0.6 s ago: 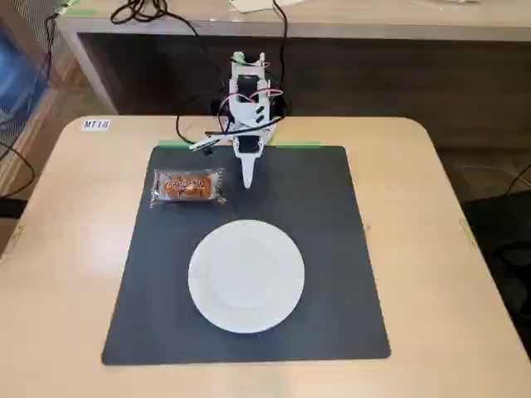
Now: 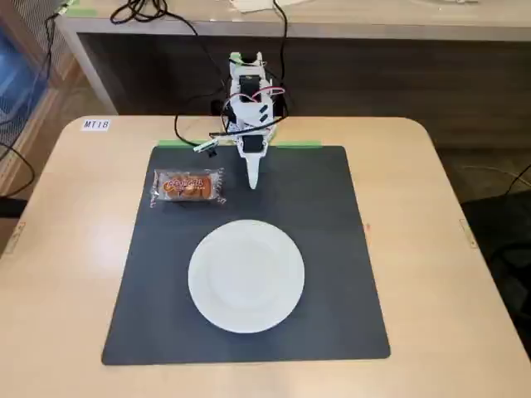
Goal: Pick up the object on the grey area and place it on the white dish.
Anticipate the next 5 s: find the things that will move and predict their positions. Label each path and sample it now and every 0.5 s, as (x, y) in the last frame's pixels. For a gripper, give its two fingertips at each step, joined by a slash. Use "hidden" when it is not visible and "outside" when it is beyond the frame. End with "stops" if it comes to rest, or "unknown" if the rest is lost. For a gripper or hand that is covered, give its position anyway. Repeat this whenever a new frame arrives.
wrapped brown pastry: (187, 187) (187, 187) (187, 187) (187, 187) (188, 187) (188, 189) (188, 190) (186, 191) (179, 190) (208, 220) (243, 259)
white robot gripper: (253, 187)/(253, 185) (224, 160)/(224, 158) (200, 140)/(202, 139) (198, 159)/(201, 152) (188, 193)/(196, 161) (187, 201)/(194, 170) (186, 208)/(193, 179) (182, 212)/(189, 185) (176, 208)/(183, 187) (207, 239)/(210, 216) (244, 276)/(244, 253)

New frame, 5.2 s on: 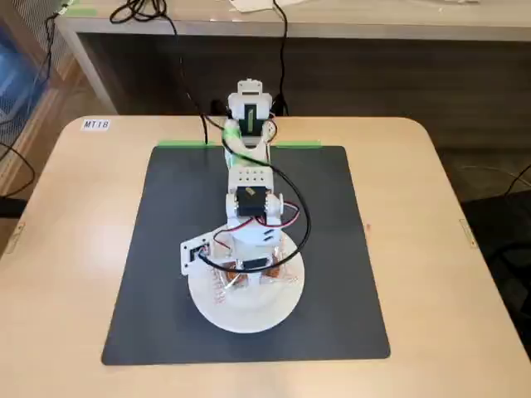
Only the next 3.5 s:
white robot gripper: (254, 286)/(252, 265) (260, 291)/(255, 260) (261, 268)/(255, 237) (255, 201)/(253, 188) (250, 170)/(250, 167) (248, 185)/(248, 182) stops

